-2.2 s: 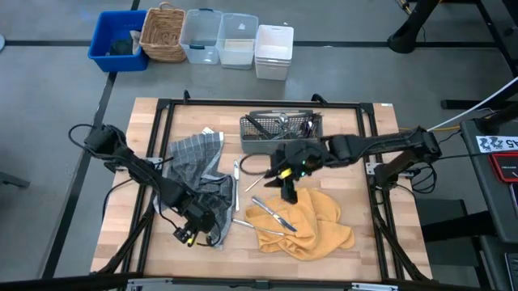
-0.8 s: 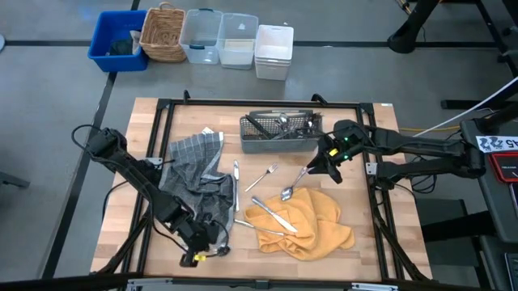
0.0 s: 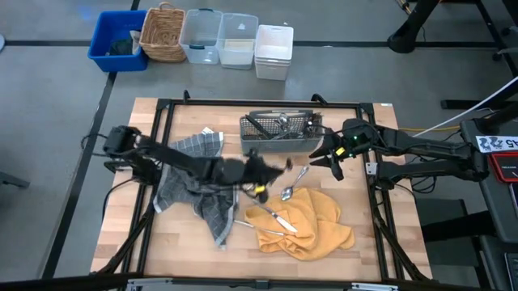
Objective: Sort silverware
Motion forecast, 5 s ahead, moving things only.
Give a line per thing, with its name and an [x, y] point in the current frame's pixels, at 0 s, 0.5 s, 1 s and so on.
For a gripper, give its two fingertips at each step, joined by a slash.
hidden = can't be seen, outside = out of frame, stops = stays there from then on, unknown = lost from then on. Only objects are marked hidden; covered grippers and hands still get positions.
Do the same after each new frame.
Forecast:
silver spoon: [278, 175] [291, 124] [304, 125] [307, 126] stops
silver spoon: [294, 184] [294, 184] [294, 184] [294, 184] [294, 184] [294, 184] [294, 184] [294, 184] [291, 183] [287, 182] [284, 177]
robot's left gripper: [283, 172]/[283, 173] [291, 124]/[291, 125] [301, 125]/[301, 125] [299, 133]/[300, 135] [299, 136]/[302, 141] [300, 135]/[303, 142] [273, 144]/[276, 150] [248, 150]/[250, 157] [244, 157]/[246, 164] [231, 164]/[234, 171] [215, 161]/[218, 168]
robot's right gripper: [310, 165]/[309, 158] [311, 152]/[312, 145] [311, 150]/[312, 144] [311, 150]/[312, 144] [311, 151]/[312, 144] [307, 163]/[306, 156] [297, 180]/[294, 174] [295, 188]/[292, 182] [294, 189]/[291, 185] [288, 188]/[288, 187] [282, 184]/[282, 183]

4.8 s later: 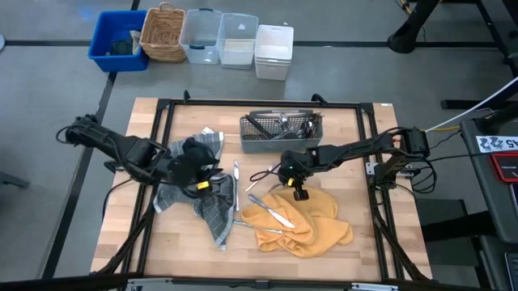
silver spoon: [285, 182] [283, 165] [291, 125] [291, 126] [291, 126] [290, 126] stops
robot's left gripper: [220, 161]/[223, 168] [209, 155]/[213, 161] [208, 152]/[212, 157] [208, 152]/[213, 157] [208, 151]/[213, 157] [208, 151]/[213, 157] [209, 152]/[214, 157] [216, 155]/[220, 160] [238, 164]/[242, 167] [248, 188]/[253, 191] [244, 220]/[245, 227]
robot's right gripper: [284, 186]/[284, 185] [276, 177]/[276, 177] [280, 133]/[280, 133] [287, 113]/[287, 113] [293, 120]/[293, 120] [291, 126]/[292, 125] [291, 127]/[292, 126] [290, 125]/[294, 119] [298, 119]/[302, 113] [298, 126]/[301, 119] [298, 128]/[301, 122]

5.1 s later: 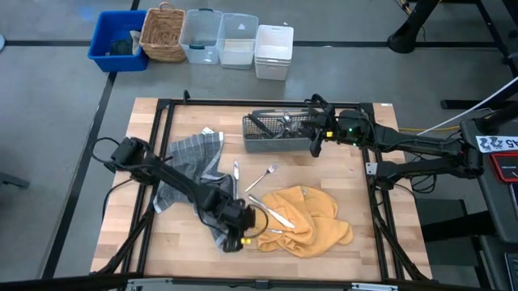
slim silver knife: [257, 226] [257, 226] [257, 226] [256, 227] [255, 228] [262, 225] [271, 212] [273, 200] [274, 196] stops
robot's left gripper: [246, 230]/[245, 237] [254, 223]/[254, 230] [253, 223]/[252, 229] [252, 226]/[252, 227] [252, 228]/[252, 230] [262, 226]/[262, 228] [271, 213]/[271, 214] [274, 200]/[274, 201] [277, 194]/[277, 195] stops
robot's right gripper: [298, 129]/[301, 123] [298, 129]/[301, 123] [298, 130]/[301, 124] [299, 132]/[302, 125] [299, 132]/[302, 126] [297, 150]/[298, 144] [305, 170]/[303, 164] [303, 178]/[301, 170] [301, 185]/[299, 177] stops

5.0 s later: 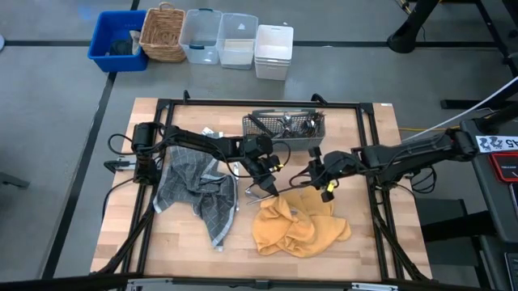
slim silver knife: [275, 193] [275, 193] [275, 193] [275, 193] [277, 193] [280, 191] [293, 175] [293, 164] [290, 155] stops
robot's left gripper: [277, 195]/[277, 195] [277, 195]/[277, 195] [277, 195]/[277, 195] [277, 195]/[277, 195] [277, 195]/[277, 195] [276, 193]/[277, 194] [274, 184]/[274, 186] [266, 167]/[267, 170] [262, 169]/[263, 173] [260, 188]/[259, 192] [263, 197]/[262, 202]
robot's right gripper: [300, 183]/[298, 175] [303, 188]/[300, 181] [301, 188]/[299, 181] [300, 188]/[299, 183] [299, 186]/[299, 185] [301, 186]/[300, 186] [304, 173]/[304, 173] [300, 155]/[300, 155] [298, 168]/[297, 164] [296, 182]/[296, 176] [297, 182]/[297, 175]

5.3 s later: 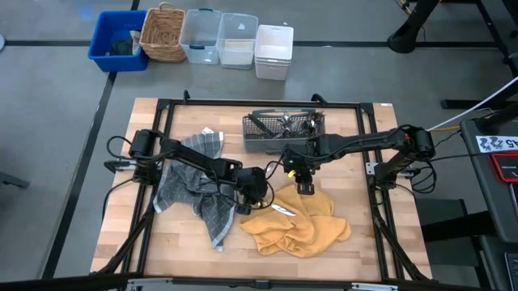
wide silver table knife: [270, 204] [273, 197] [275, 190] [278, 165] [281, 136] [284, 113] [283, 111] [283, 111] [284, 112] stops
robot's left gripper: [263, 198]/[262, 203] [262, 201]/[262, 203] [266, 194]/[266, 196] [269, 162]/[269, 164] [271, 137]/[272, 139] [278, 121]/[280, 123] stops
robot's right gripper: [297, 182]/[297, 175] [297, 182]/[297, 175] [301, 175]/[301, 168] [305, 152]/[308, 145] [332, 114]/[338, 111] [317, 104]/[322, 102] [301, 100]/[306, 97] [292, 101]/[297, 99] [285, 101]/[290, 99] [284, 102]/[285, 102] [284, 101]/[285, 101]

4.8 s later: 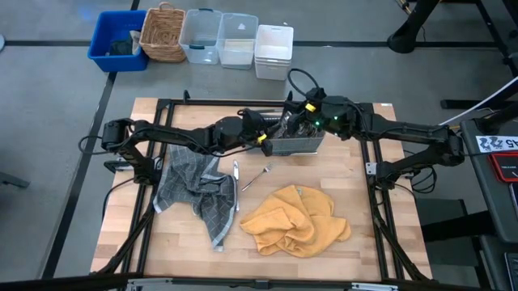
wide silver table knife: [283, 114] [278, 115] [264, 123] [261, 126] stops
robot's left gripper: [279, 122]/[281, 125] [270, 121]/[274, 127] [242, 137]/[246, 142] [232, 158]/[236, 163] [233, 165]/[238, 169] [246, 175]/[251, 178] [256, 173]/[260, 176] stops
robot's right gripper: [285, 102]/[285, 102] [280, 101]/[280, 101] [263, 114]/[264, 114] [265, 118]/[266, 116] [269, 121]/[273, 117] [282, 115]/[286, 110] [291, 110]/[295, 104] [295, 114]/[300, 109] stops

